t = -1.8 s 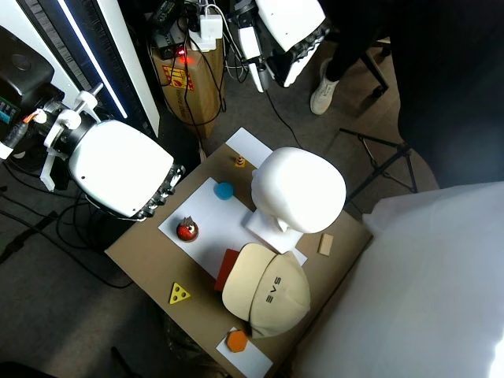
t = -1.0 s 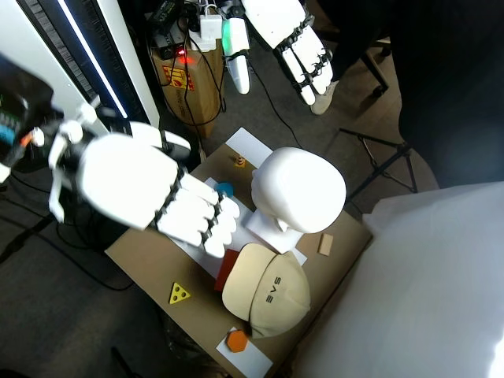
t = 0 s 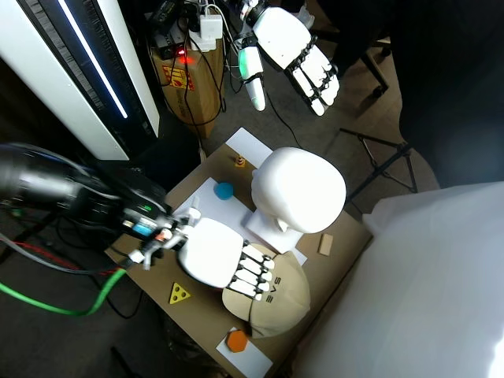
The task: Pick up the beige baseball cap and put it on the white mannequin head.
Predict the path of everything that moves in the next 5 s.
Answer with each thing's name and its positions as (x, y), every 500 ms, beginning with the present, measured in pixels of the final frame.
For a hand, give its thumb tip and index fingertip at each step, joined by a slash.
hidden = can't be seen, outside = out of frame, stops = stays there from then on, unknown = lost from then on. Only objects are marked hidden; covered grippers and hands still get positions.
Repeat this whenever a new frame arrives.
beige baseball cap: (268, 291) (268, 291) (268, 291) (268, 291) (268, 291) (268, 291) (261, 293) (287, 312) (317, 331) (351, 264) (358, 217)
left robot hand: (232, 250)/(273, 264) (236, 267)/(271, 278) (242, 276)/(273, 284) (252, 275)/(280, 280) (254, 274)/(280, 279) (256, 276)/(280, 281) (256, 286)/(271, 286) (295, 300)/(315, 304) (343, 303)/(369, 313) (370, 222)/(396, 217) (357, 169)/(382, 152)
right robot hand: (261, 109)/(320, 114) (262, 114)/(319, 119) (260, 117)/(315, 121) (256, 117)/(310, 122) (249, 115)/(302, 122) (243, 115)/(295, 123) (242, 111)/(295, 120) (243, 108)/(296, 118) (242, 106)/(296, 117) (246, 102)/(300, 111) (247, 96)/(302, 105)

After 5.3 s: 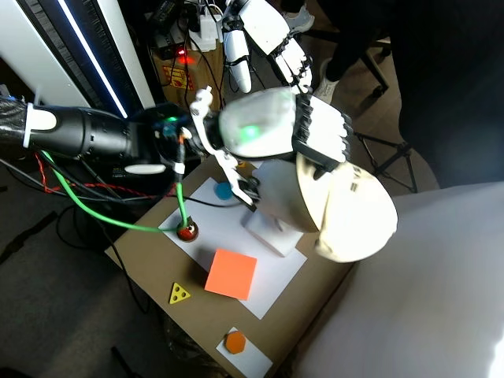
beige baseball cap: (346, 202) (327, 187) (314, 184) (303, 181) (295, 180) (290, 181) (288, 181) stops
left robot hand: (324, 154)/(349, 132) (288, 139)/(309, 120) (267, 148)/(286, 132) (257, 153)/(275, 138) (248, 156)/(266, 141) (244, 157)/(261, 143) (241, 159)/(258, 146) (239, 160)/(257, 148) (233, 158)/(255, 147) (226, 154)/(253, 143) (218, 151)/(247, 160)
right robot hand: (246, 91)/(302, 100) (249, 90)/(302, 99) (257, 94)/(308, 103) (259, 101)/(311, 112) (258, 109)/(310, 123) (249, 115)/(303, 129) (246, 117)/(301, 130) (247, 117)/(302, 130) (245, 118)/(300, 130) (242, 119)/(298, 131) (238, 107)/(295, 116)

